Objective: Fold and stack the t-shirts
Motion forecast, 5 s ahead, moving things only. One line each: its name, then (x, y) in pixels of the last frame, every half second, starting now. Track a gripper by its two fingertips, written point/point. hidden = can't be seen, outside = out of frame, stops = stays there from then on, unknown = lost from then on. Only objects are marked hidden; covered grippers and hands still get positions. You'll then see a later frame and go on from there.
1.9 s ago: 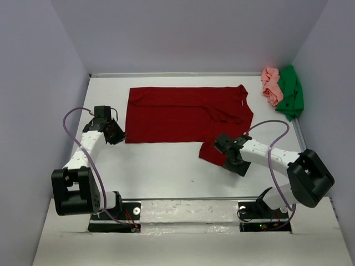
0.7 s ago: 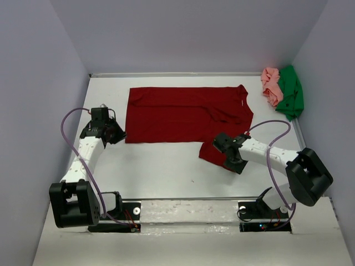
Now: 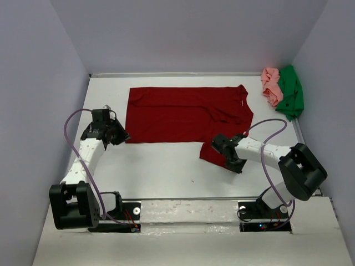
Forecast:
red t-shirt: (193, 119) (193, 119) (193, 119) (192, 118) (192, 118) (192, 120) (190, 122) (188, 124) (184, 119) (184, 114) (183, 112)
robot's left gripper: (128, 138)/(130, 136) (129, 138)/(130, 137) (125, 146)/(134, 141) (122, 144)/(131, 139) (125, 141)/(132, 137) (129, 139)/(129, 139) (128, 146)/(128, 146) (125, 151)/(125, 151) (123, 142)/(123, 142) (123, 126)/(123, 126) (124, 118)/(124, 118)
robot's right gripper: (235, 170)/(238, 171) (236, 170)/(236, 170) (234, 160)/(234, 160) (233, 157)/(233, 157) (232, 157)/(232, 157) (232, 158)/(232, 158) (234, 160)/(234, 160) (242, 154)/(242, 154) (242, 108)/(242, 108) (247, 90)/(247, 90) (242, 86)/(242, 86)

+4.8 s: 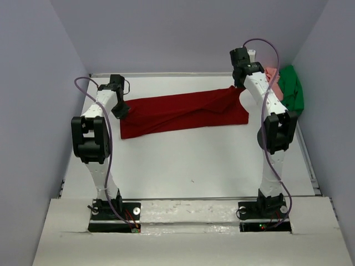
red t-shirt: (184, 112) (183, 112) (183, 112) (183, 112) (183, 112) (183, 112) (183, 112) (183, 112) (182, 113) (182, 116) (183, 122)
robot's left gripper: (123, 119)/(123, 119) (124, 115)/(124, 115) (124, 118)/(124, 118) (118, 117)/(127, 112) (121, 109)/(133, 104) (128, 118)/(140, 113) (137, 114)/(148, 109) (152, 106)/(152, 106) (156, 113)/(156, 113) (156, 116)/(156, 116) (155, 126)/(155, 126)
robot's right gripper: (246, 86)/(246, 86) (239, 89)/(239, 89) (236, 89)/(236, 89) (233, 90)/(233, 90) (232, 89)/(232, 89) (228, 91)/(232, 90) (223, 84)/(233, 84) (229, 105)/(229, 105) (229, 111)/(229, 111) (229, 123)/(229, 123) (233, 133)/(233, 133)

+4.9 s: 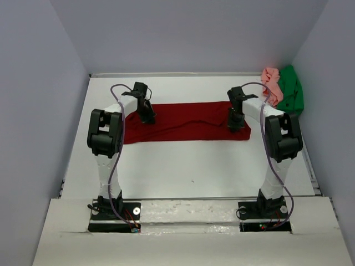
robot's left gripper: (155, 124)/(155, 124) (152, 131)/(152, 131) (151, 123)/(151, 123) (151, 119)/(151, 119) (151, 119)/(151, 119) (151, 119)/(151, 119) (151, 119)/(151, 119) (152, 120)/(152, 120) (152, 120)/(152, 120) (152, 120)/(152, 120) (148, 117)/(148, 117)
robot's right gripper: (233, 131)/(233, 131) (235, 131)/(237, 131) (214, 120)/(218, 121) (210, 126)/(214, 126) (213, 128)/(216, 128) (214, 129)/(215, 129) (213, 124)/(213, 124) (204, 109)/(204, 109) (198, 110)/(198, 110) (192, 106)/(198, 105) (216, 111)/(216, 111)

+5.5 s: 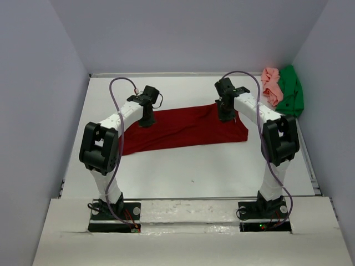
red t-shirt: (183, 128) (183, 128) (182, 127) (182, 124) (194, 129) (199, 133) (200, 137) (201, 140) stops
robot's left gripper: (147, 127)/(147, 127) (146, 133)/(146, 133) (148, 134)/(148, 134) (152, 137)/(152, 137) (182, 144)/(182, 144) (199, 153)/(199, 153) (204, 166)/(204, 166) (201, 160)/(201, 160) (194, 141)/(194, 141) (192, 97)/(192, 97) (191, 126)/(191, 126)
robot's right gripper: (224, 122)/(224, 122) (222, 125)/(222, 125) (220, 124)/(220, 124) (218, 111)/(218, 111) (214, 104)/(214, 104) (214, 100)/(214, 100) (215, 97)/(215, 97) (216, 83)/(220, 82) (222, 92)/(223, 92) (219, 118)/(219, 118) (210, 109)/(210, 109)

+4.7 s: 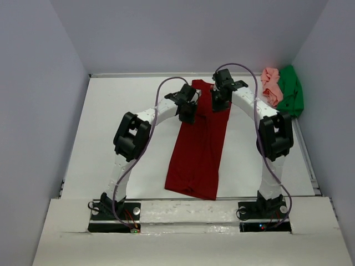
red t-shirt: (201, 140) (201, 140) (200, 140) (198, 140) (195, 140) (195, 140) (195, 140) (196, 140) (198, 135) (195, 125) (194, 124)
robot's left gripper: (193, 123)/(193, 123) (192, 118)/(192, 118) (183, 132)/(183, 132) (185, 151)/(185, 151) (189, 151)/(189, 151) (187, 151)/(187, 151) (203, 131)/(203, 131) (201, 143)/(201, 143) (205, 137)/(205, 137) (200, 124)/(200, 124) (199, 128)/(199, 128)
robot's right gripper: (214, 111)/(214, 111) (210, 105)/(210, 105) (211, 108)/(211, 108) (207, 109)/(207, 109) (196, 108)/(196, 108) (195, 102)/(195, 102) (223, 87)/(223, 87) (243, 102)/(243, 102) (243, 106)/(243, 106) (241, 114)/(241, 114) (236, 123)/(236, 123)

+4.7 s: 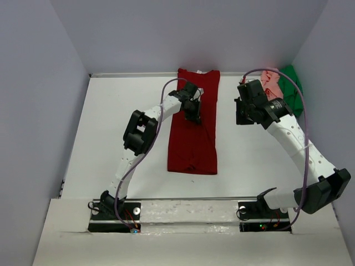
robot's left gripper: (200, 124)/(200, 124) (199, 132)/(199, 132) (177, 135)/(183, 135) (172, 152)/(179, 152) (167, 158)/(175, 158) (161, 169)/(169, 168) (164, 169)/(171, 167) (168, 169)/(168, 169) (169, 169)/(169, 169) stops
robot's right gripper: (240, 119)/(240, 119) (232, 123)/(233, 123) (223, 152)/(230, 152) (208, 159)/(214, 158) (208, 164)/(214, 164) (212, 177)/(219, 177) (210, 175)/(217, 176) (211, 172)/(218, 173) (211, 171)/(218, 172) (208, 170)/(215, 171) (210, 167)/(217, 168)

